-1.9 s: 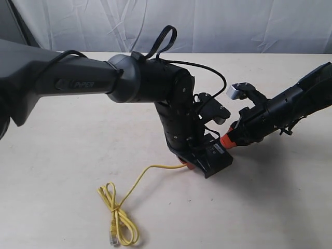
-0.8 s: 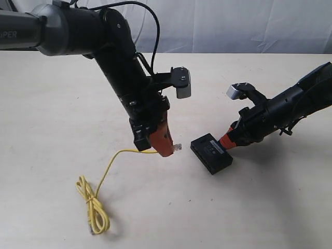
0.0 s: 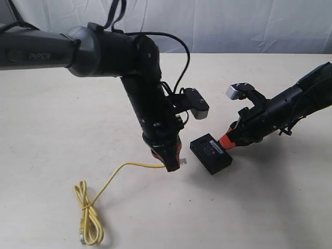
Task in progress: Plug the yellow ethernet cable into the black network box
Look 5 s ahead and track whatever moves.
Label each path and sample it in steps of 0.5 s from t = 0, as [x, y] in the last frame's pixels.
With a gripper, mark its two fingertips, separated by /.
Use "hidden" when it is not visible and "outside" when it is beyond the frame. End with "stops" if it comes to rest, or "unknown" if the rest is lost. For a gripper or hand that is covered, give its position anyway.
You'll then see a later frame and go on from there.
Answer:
yellow ethernet cable: [105, 200] [117, 209] [127, 216] [130, 216] [133, 217] [135, 217] [137, 215] [139, 214] [139, 213] [138, 216] [141, 218]
robot's left gripper: [174, 166]/[176, 171] [183, 165]/[186, 171] [189, 172]/[193, 177] [193, 168]/[197, 172] [190, 169]/[194, 173] [190, 168]/[194, 173] [188, 164]/[193, 169] [186, 162]/[190, 167] [190, 163]/[194, 168] [189, 167]/[194, 171] [187, 163]/[192, 167]

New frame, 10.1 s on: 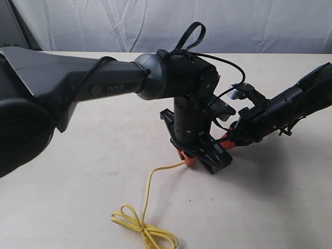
yellow ethernet cable: [148, 215] [149, 216] [150, 217] [146, 216] [143, 209] [142, 213] [143, 212] [145, 210] stops
black network box: [211, 154] [211, 154] [211, 154] [210, 154] [210, 154] [208, 155] [208, 155] [208, 154] [208, 155] [206, 155] [204, 156]
robot's left gripper: [188, 162]/[192, 167] [188, 163]/[193, 168] [189, 164]/[195, 168] [183, 158]/[188, 163] [173, 152]/[177, 157] [175, 159]/[180, 164] [177, 159]/[182, 163] [180, 154]/[185, 159] [183, 153]/[187, 157] [183, 155]/[187, 160] [180, 154]/[185, 159]
robot's right gripper: [218, 146]/[218, 146] [218, 146]/[218, 146] [218, 146]/[218, 146] [218, 146]/[218, 146] [216, 141]/[216, 141] [216, 143]/[216, 143] [216, 144]/[216, 144] [216, 146]/[216, 146] [217, 146]/[217, 146] [213, 146]/[213, 146] [211, 147]/[211, 147]

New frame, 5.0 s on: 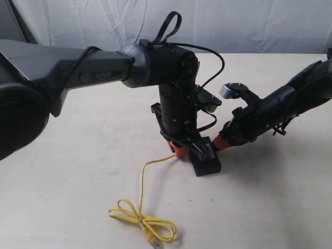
robot's left gripper: [180, 154]/[185, 159] [181, 154]/[185, 158] [179, 152]/[182, 157] [185, 157]/[189, 161] [183, 154]/[187, 159] [174, 144]/[190, 163] [178, 141]/[188, 162] [155, 116]/[157, 118] [119, 96]/[120, 97] [60, 78]/[60, 78] [25, 62]/[25, 62]
robot's right gripper: [211, 147]/[211, 147] [211, 147]/[211, 147] [211, 147]/[211, 147] [208, 141]/[208, 141] [207, 138]/[207, 138] [206, 138]/[206, 138] [205, 137]/[205, 137] [212, 121]/[212, 121] [261, 114]/[261, 114] [313, 78]/[313, 78] outside

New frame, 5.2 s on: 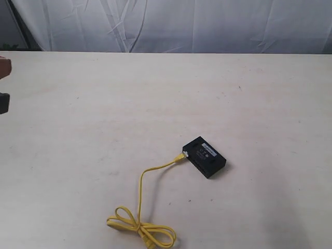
robot's left gripper: [6, 62]/[6, 62] outside outside outside outside outside stops

